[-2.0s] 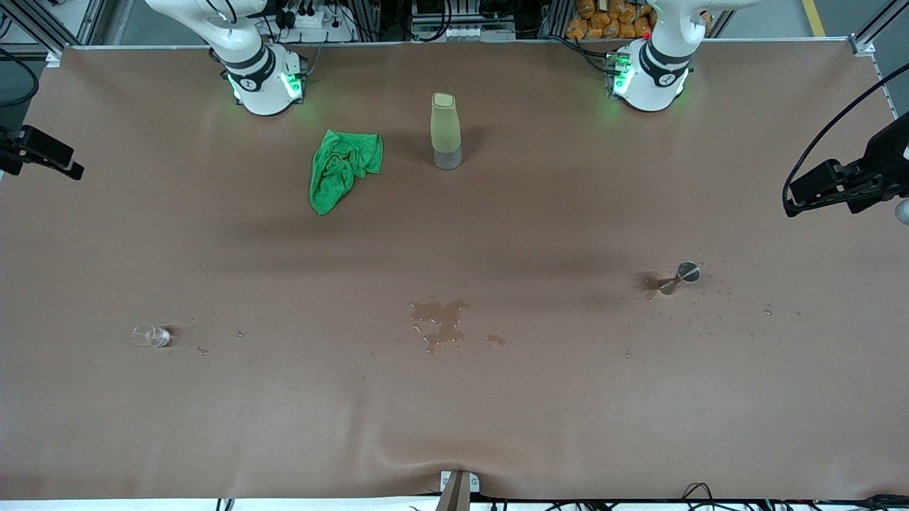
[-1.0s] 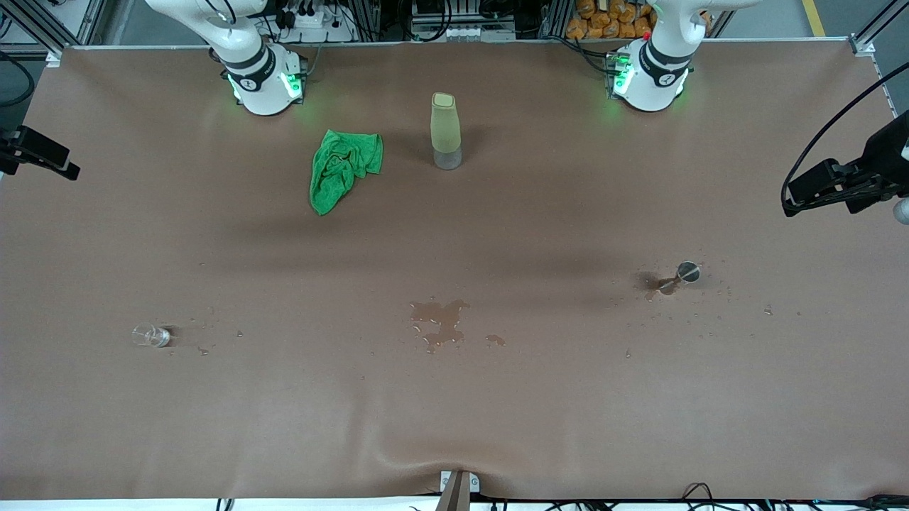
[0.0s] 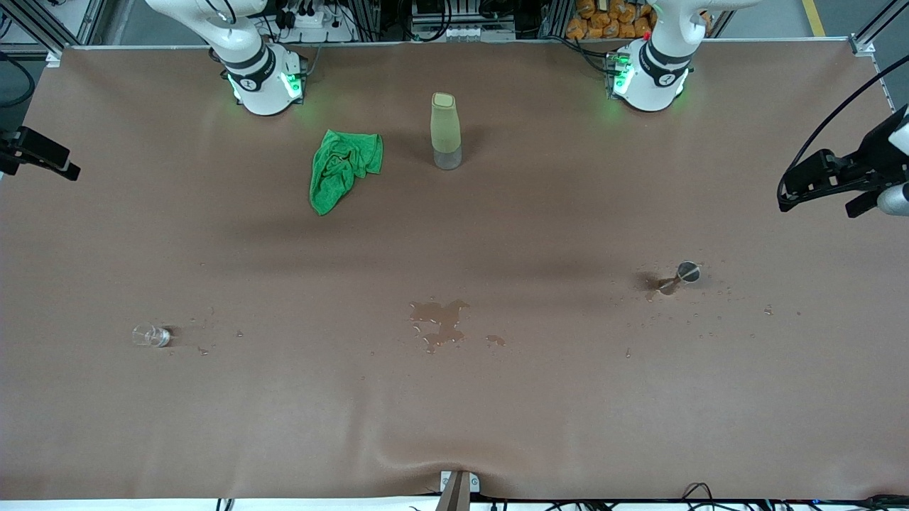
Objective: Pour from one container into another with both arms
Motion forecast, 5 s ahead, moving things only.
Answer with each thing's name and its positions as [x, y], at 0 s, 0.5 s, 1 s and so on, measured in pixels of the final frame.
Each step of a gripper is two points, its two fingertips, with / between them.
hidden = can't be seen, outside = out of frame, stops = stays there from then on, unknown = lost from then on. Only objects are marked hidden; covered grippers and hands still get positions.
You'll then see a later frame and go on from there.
robot's left gripper: [783, 207]/[845, 213] [786, 198]/[849, 226] [788, 190]/[832, 242] [796, 199]/[828, 258] [781, 213]/[802, 271] [774, 237]/[789, 291] [746, 260]/[755, 309] [724, 260]/[730, 304] [716, 248]/[722, 290] [707, 245]/[715, 284] [694, 246]/[701, 283]
robot's right gripper: [18, 167]/[75, 172] [14, 198]/[68, 204] outside/[47, 240] outside/[31, 244] outside/[33, 250] [3, 281]/[37, 253] outside/[34, 248] [20, 286]/[51, 253] [35, 297]/[65, 263] [56, 318]/[87, 286] [80, 328]/[109, 297]

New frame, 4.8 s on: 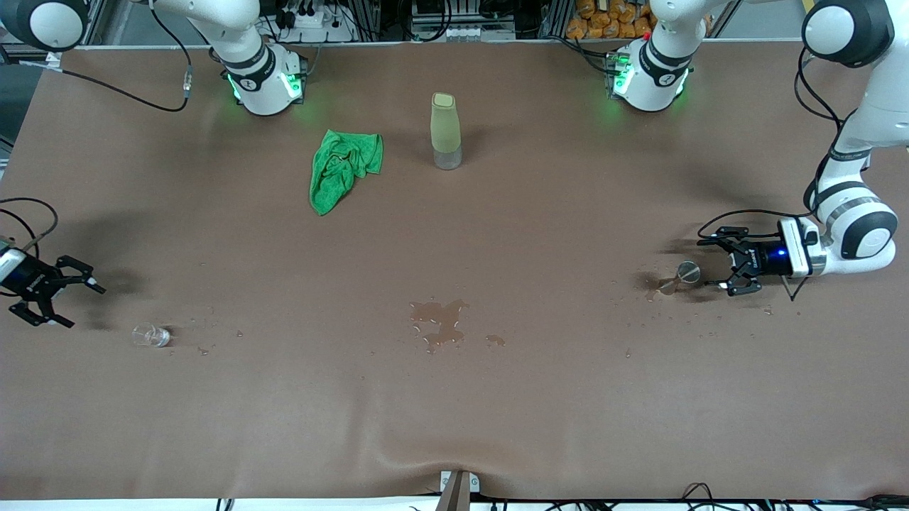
small clear glass: [152, 336] [152, 336] [152, 336] [152, 336] [152, 337] [152, 338] [152, 339] [152, 340] [153, 341] [153, 345] [168, 361]
metal jigger: [679, 278] [679, 278] [679, 278] [679, 278] [679, 278] [680, 280] [681, 284] [684, 288] [684, 294] [660, 304] [618, 316]
robot's left gripper: [699, 245]/[706, 283] [689, 252]/[698, 288] [682, 261]/[692, 297] [670, 266]/[680, 302] [668, 268]/[678, 303] [668, 280]/[672, 295] [669, 283]/[672, 292] [672, 288]/[674, 297] [675, 294]/[677, 303] [648, 304]/[650, 314] [608, 320]/[611, 330]
robot's right gripper: [69, 323]/[99, 292] [94, 339]/[123, 309] [111, 349]/[141, 319] [119, 352]/[149, 323] [126, 360]/[157, 331] [132, 362]/[163, 334] [131, 367]/[165, 340] [139, 366]/[172, 340] [150, 364]/[167, 350] [156, 361]/[162, 356] [170, 380]/[176, 375]

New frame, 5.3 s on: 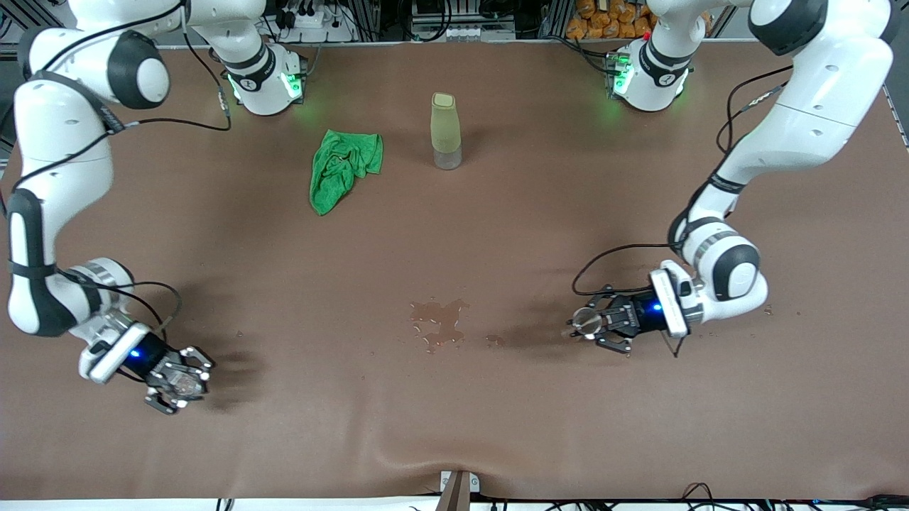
small clear glass: [189, 380] [267, 393] [360, 374] [425, 339] [448, 313] [471, 287] [470, 284] stops
metal jigger: [581, 324] [528, 320] [486, 311] [470, 316] [468, 325] [466, 333] stops
robot's left gripper: [569, 325]/[572, 335] [514, 321]/[518, 331] [471, 310]/[474, 320] [457, 319]/[460, 329] [450, 328]/[453, 338] [456, 335]/[460, 345] stops
robot's right gripper: [204, 403]/[208, 397] [293, 410]/[297, 403] [399, 386]/[401, 378] [474, 340]/[475, 332] [526, 300]/[527, 291] [511, 294]/[512, 284] [507, 287]/[509, 279] [511, 276]/[513, 269] stops

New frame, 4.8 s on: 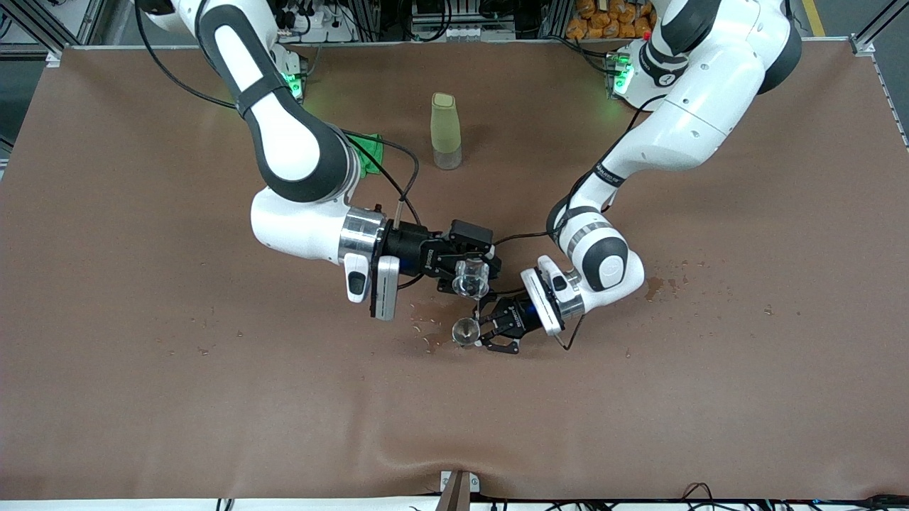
small clear glass: [472, 278] [469, 280] [466, 282] [463, 285] [459, 289] [458, 290] [457, 290] [456, 291] stops
robot's right gripper: [511, 274]/[513, 268] [511, 274]/[513, 269] [509, 277]/[511, 272] [508, 279]/[510, 274] [503, 285]/[504, 280] [501, 284]/[503, 279] [503, 281]/[504, 276] [501, 283]/[502, 279] stops

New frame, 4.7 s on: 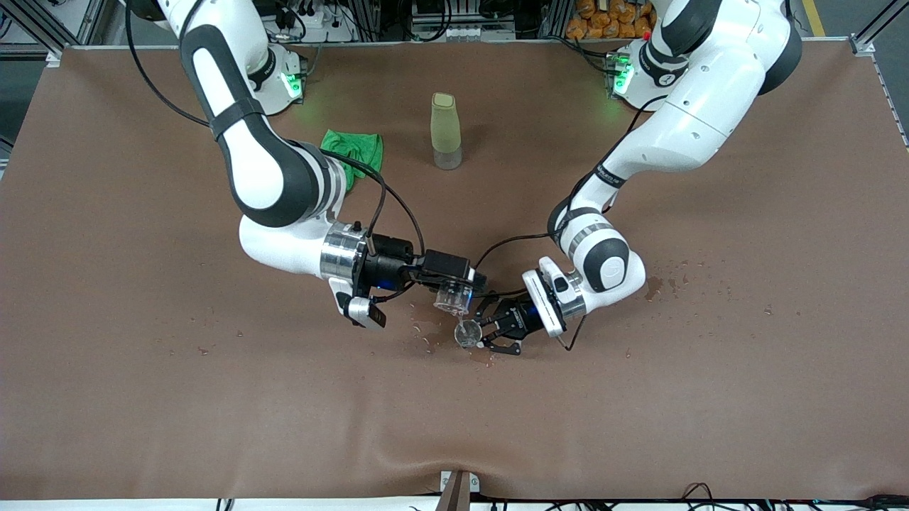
small clear glass: [453, 298] [456, 297] [456, 297] [454, 297] [452, 298] [402, 328] [285, 379] [182, 390] [156, 359] [174, 330] [183, 326]
metal jigger: [467, 335] [467, 335] [468, 335] [470, 337] [471, 338] [512, 346] [560, 338] [592, 325] [623, 310] [656, 294] [671, 285]
robot's left gripper: [458, 337]/[462, 346] [458, 336]/[462, 346] [458, 336]/[462, 346] [458, 336]/[462, 346] [461, 339]/[465, 348] [501, 352]/[506, 362] [550, 342]/[553, 352] [583, 326]/[586, 335] [615, 311]/[617, 320] [645, 296]/[647, 304] [662, 282]/[664, 290]
robot's right gripper: [498, 287]/[499, 285] [500, 286]/[500, 284] [501, 283]/[501, 282] [501, 283]/[501, 282] [497, 285]/[498, 283] [453, 319]/[454, 315] [334, 381]/[336, 376] [221, 397]/[224, 391] [188, 364]/[191, 357] [196, 338]/[199, 332] [204, 338]/[207, 333]

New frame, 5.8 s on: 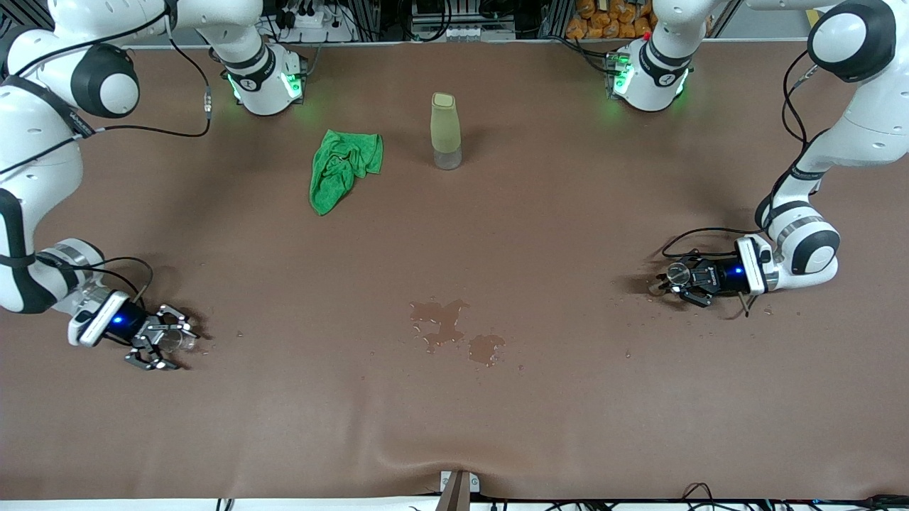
robot's left gripper: [659, 279]/[661, 287] [657, 278]/[659, 287] [658, 272]/[663, 294] [666, 264]/[675, 301] [717, 265]/[727, 303] [793, 261]/[805, 299] [835, 253]/[858, 277] [830, 248]/[866, 258] [808, 241]/[856, 246] [791, 228]/[846, 234] [773, 220]/[831, 227]
robot's right gripper: [176, 366]/[194, 338] [139, 374]/[163, 338] [123, 381]/[144, 348] [123, 375]/[143, 351] [91, 358]/[125, 344] [48, 276]/[93, 267] [24, 194]/[74, 195] [31, 162]/[82, 167] [5, 165]/[66, 167] outside/[56, 168] outside/[55, 169]

